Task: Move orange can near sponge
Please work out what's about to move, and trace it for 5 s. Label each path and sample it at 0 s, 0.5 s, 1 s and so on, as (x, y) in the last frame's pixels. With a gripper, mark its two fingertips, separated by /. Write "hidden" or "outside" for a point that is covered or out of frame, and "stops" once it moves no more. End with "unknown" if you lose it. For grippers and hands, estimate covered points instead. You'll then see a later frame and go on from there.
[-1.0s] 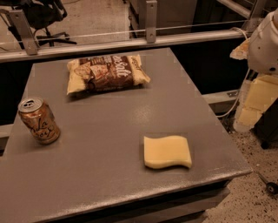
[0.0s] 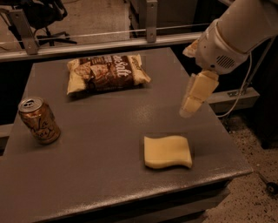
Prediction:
orange soda can: (39, 121) (39, 121) (39, 121) (39, 121) (39, 121) (39, 121) (39, 121) (46, 116) (66, 101) (116, 94) (171, 101)
robot gripper: (185, 115)/(184, 52) (140, 104)/(143, 48) (104, 99)/(109, 46) (81, 107)/(84, 54) (63, 121)/(64, 68) (49, 132)/(49, 81) (37, 134)/(40, 95) (37, 129)/(41, 100) (58, 108)/(63, 87) (109, 101)/(114, 80) (165, 108)/(169, 87)

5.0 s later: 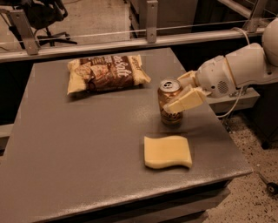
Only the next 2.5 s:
orange soda can: (171, 101) (178, 107) (185, 113) (189, 118) (187, 122) (189, 122)
robot gripper: (165, 108)/(169, 87) (173, 116)/(177, 92) (180, 123)/(184, 96) (184, 129)/(188, 101) (181, 132)/(185, 105) (208, 148)/(200, 95)

